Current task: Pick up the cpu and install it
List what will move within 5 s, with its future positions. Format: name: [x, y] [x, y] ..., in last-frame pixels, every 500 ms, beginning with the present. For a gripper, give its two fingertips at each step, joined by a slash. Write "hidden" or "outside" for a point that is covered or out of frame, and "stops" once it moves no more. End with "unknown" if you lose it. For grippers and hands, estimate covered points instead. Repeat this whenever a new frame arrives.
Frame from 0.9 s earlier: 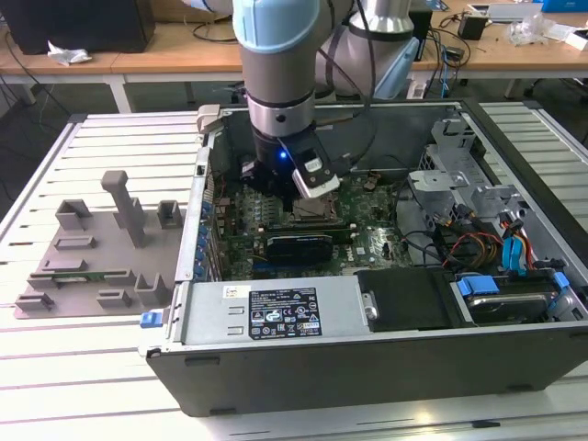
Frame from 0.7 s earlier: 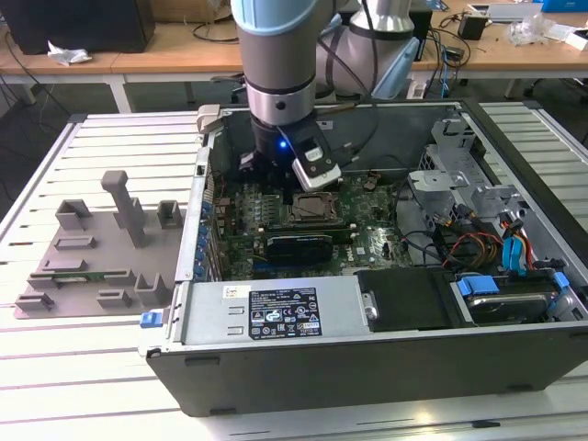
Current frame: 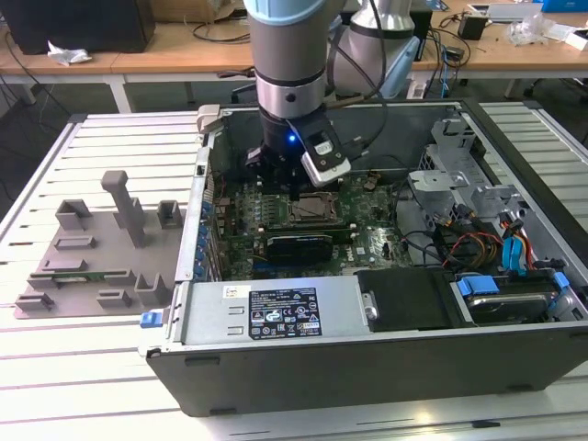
gripper: [295, 198]/[294, 198] [302, 200]/[302, 200] [301, 211]/[301, 211] [300, 215]/[300, 215] [296, 216]/[296, 216] [294, 217]/[294, 217] [291, 218]/[291, 218] stops

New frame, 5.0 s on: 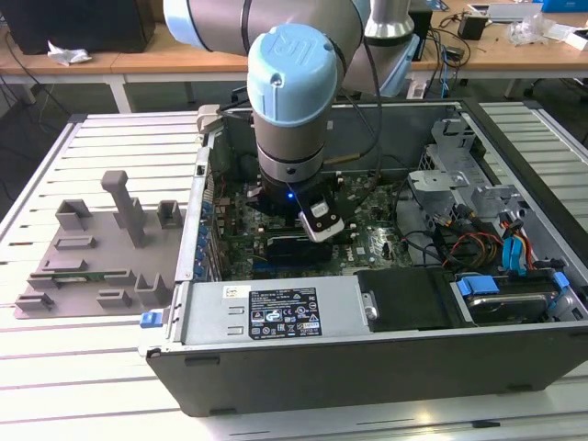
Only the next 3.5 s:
gripper: [291, 222]/[291, 222] [291, 222]/[291, 222] [290, 221]/[290, 221] [290, 221]/[289, 221] [290, 219]/[290, 219] [292, 218]/[291, 218] [298, 222]/[298, 222] [307, 213]/[307, 213]

